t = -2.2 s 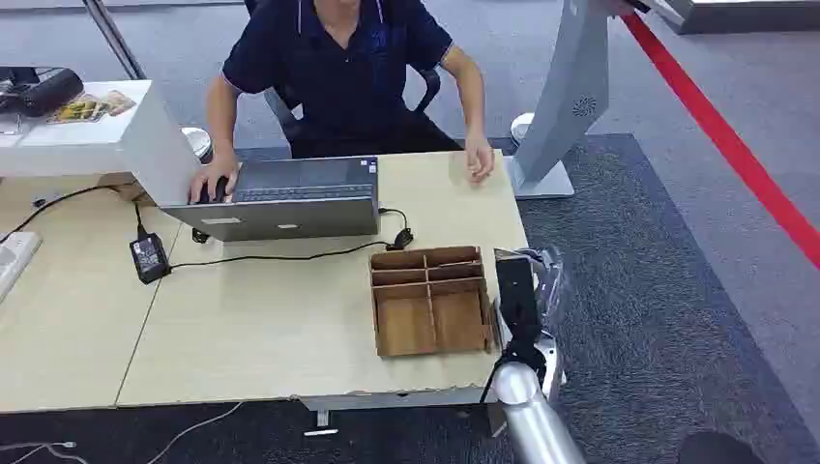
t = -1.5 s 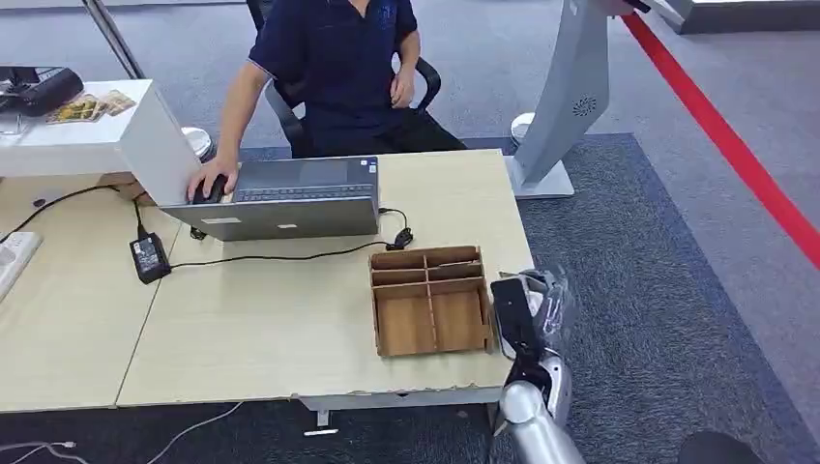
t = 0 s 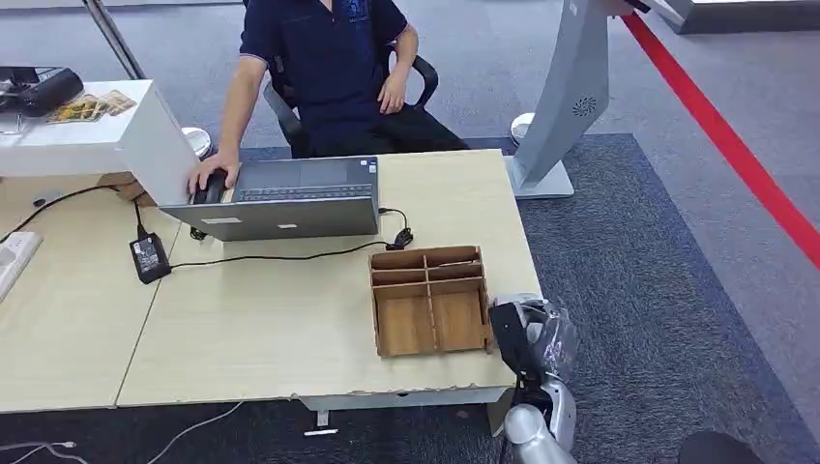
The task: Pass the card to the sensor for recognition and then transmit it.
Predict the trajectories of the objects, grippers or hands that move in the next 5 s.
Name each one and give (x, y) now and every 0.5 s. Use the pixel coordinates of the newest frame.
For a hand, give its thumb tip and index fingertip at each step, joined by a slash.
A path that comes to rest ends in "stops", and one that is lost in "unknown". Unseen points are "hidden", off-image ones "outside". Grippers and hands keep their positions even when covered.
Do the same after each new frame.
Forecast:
yellow picture card: hidden hidden (508, 290) (507, 243) (496, 219) (478, 196) (456, 160) (442, 136) (459, 158) (477, 182) (487, 183)
robot hand: (511, 310)/(518, 302) (510, 310)/(517, 302) (510, 296)/(514, 288) (516, 249)/(515, 240) (509, 224)/(505, 214) (498, 220)/(501, 200) (492, 233)/(514, 187) (485, 246)/(523, 180) (473, 258)/(515, 196) (462, 262)/(507, 201) (453, 266)/(498, 200)
human hand on the right: (379, 100)/(383, 111) (379, 100)/(383, 111) (380, 100)/(383, 111) (398, 105)/(404, 115) (444, 157)/(460, 153) (466, 203)/(488, 188) (450, 158)/(467, 152) (440, 129)/(453, 129) (453, 157)/(463, 159) (461, 182)/(473, 190) (468, 186)/(492, 193)

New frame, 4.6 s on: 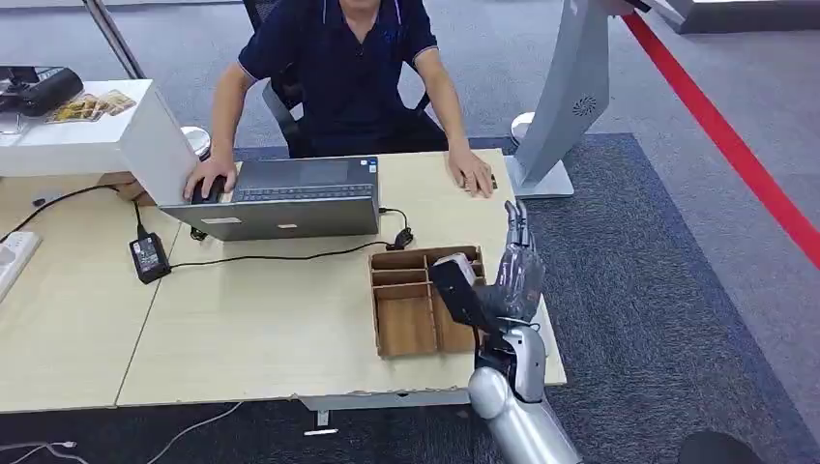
robot hand: (460, 263)/(506, 201) (451, 267)/(496, 200) (452, 268)/(496, 199) (451, 267)/(493, 200) (450, 267)/(491, 201) (450, 271)/(488, 207) (452, 276)/(488, 212) (452, 277)/(487, 213) (451, 274)/(487, 209) (449, 269)/(483, 203) (446, 269)/(479, 204)
human hand on the right: (461, 183)/(474, 194) (470, 187)/(497, 192) (478, 188)/(507, 191) stops

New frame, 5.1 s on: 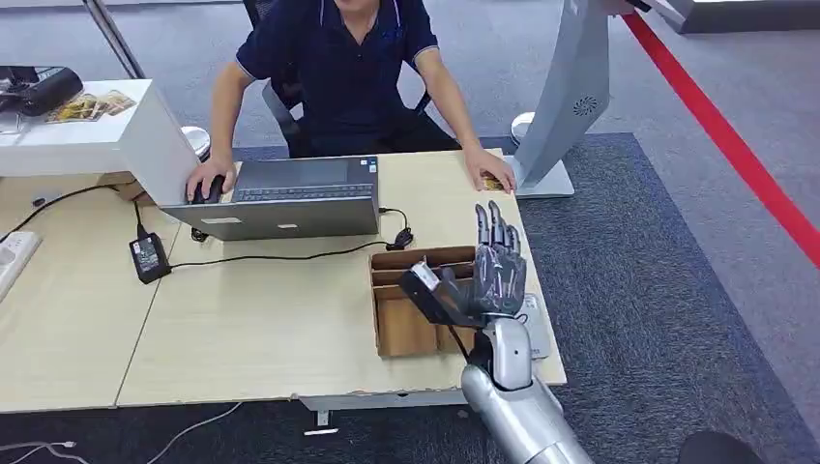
robot hand: (446, 269)/(478, 205) (451, 275)/(483, 211) (457, 280)/(488, 217) (459, 283)/(488, 219) (454, 282)/(483, 218) (447, 269)/(475, 204) (448, 267)/(477, 200) (452, 269)/(481, 203) (457, 272)/(487, 208) (463, 272)/(492, 208) (466, 271)/(495, 207)

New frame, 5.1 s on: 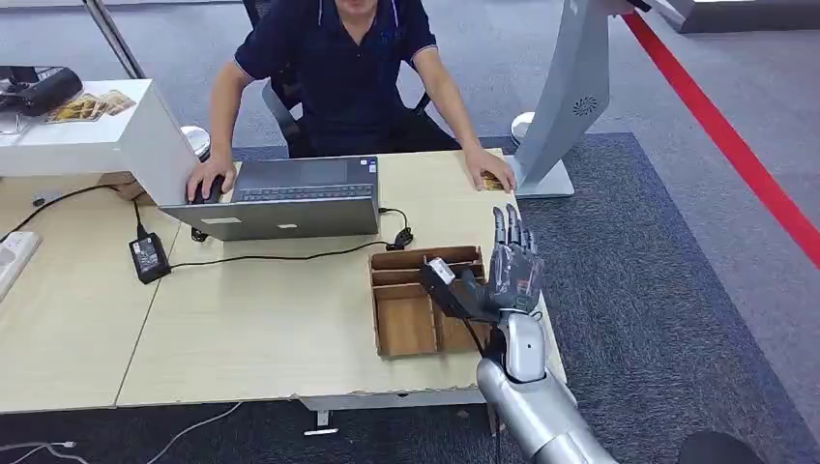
robot hand: (466, 270)/(496, 206) (466, 270)/(496, 206) (465, 270)/(495, 206) (459, 272)/(488, 208) (453, 274)/(482, 210) (452, 274)/(479, 210) (452, 274)/(479, 211) (453, 274)/(479, 212) (455, 275)/(479, 215) (455, 275)/(478, 217) (457, 274)/(474, 225)

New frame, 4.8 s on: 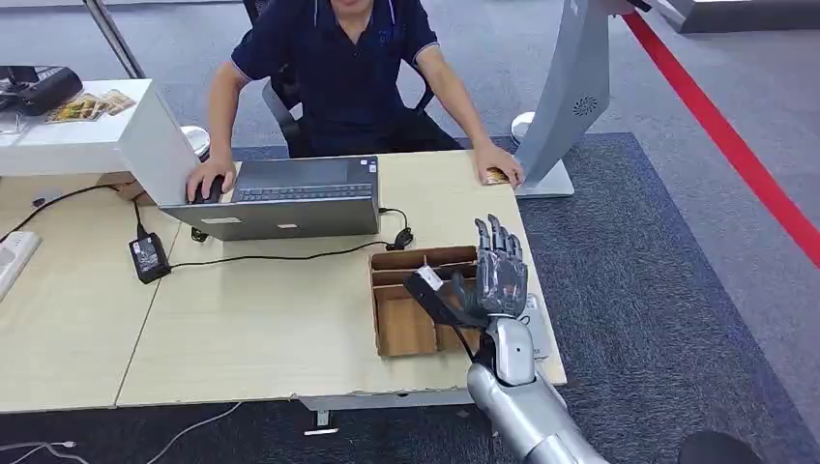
yellow picture card: (500, 176) (498, 176) (497, 176) (497, 176) (497, 176) (497, 176) (498, 175) (500, 168) (476, 165) (459, 167) (439, 130)
beige printed card: (454, 267) (454, 267) (454, 267) (454, 267) (454, 267) (454, 266) (456, 263) (465, 244) (486, 206) (492, 192) (446, 150)
robot hand: (456, 274)/(477, 219) (459, 273)/(469, 235) (459, 273)/(468, 238) (459, 273)/(467, 239) (464, 270)/(466, 248) (469, 267)/(467, 257) (471, 263)/(468, 254) (479, 239)/(473, 229) (507, 204)/(501, 194) (519, 189)/(510, 180) (498, 193)/(531, 149)
human hand on the right: (484, 182)/(514, 185) (483, 181)/(514, 184) (483, 181)/(514, 183) (483, 181)/(514, 183) (483, 181)/(514, 183) (483, 181)/(514, 183) (484, 180)/(514, 183) (489, 173)/(512, 180) (476, 147)/(479, 192) (460, 134)/(461, 203) (439, 106)/(445, 157)

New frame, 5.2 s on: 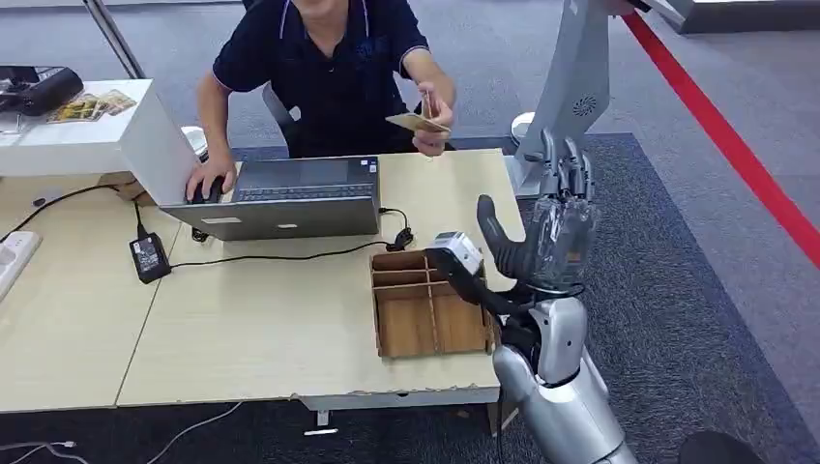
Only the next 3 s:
yellow picture card: (428, 106) (384, 82) (343, 73) (341, 115) (348, 137) stops
beige printed card: (416, 123) (364, 82) (340, 72) (338, 115) (346, 137) stops
robot hand: (484, 196)/(546, 129) (467, 209)/(539, 135) (478, 220)/(539, 150) (514, 247)/(588, 187) (554, 282)/(628, 213) (554, 288)/(625, 227) (536, 292)/(609, 229)
human hand on the right: (427, 88)/(434, 126) (385, 73)/(368, 89) (351, 62)/(331, 83) (347, 109)/(325, 114) (351, 131)/(333, 138) stops

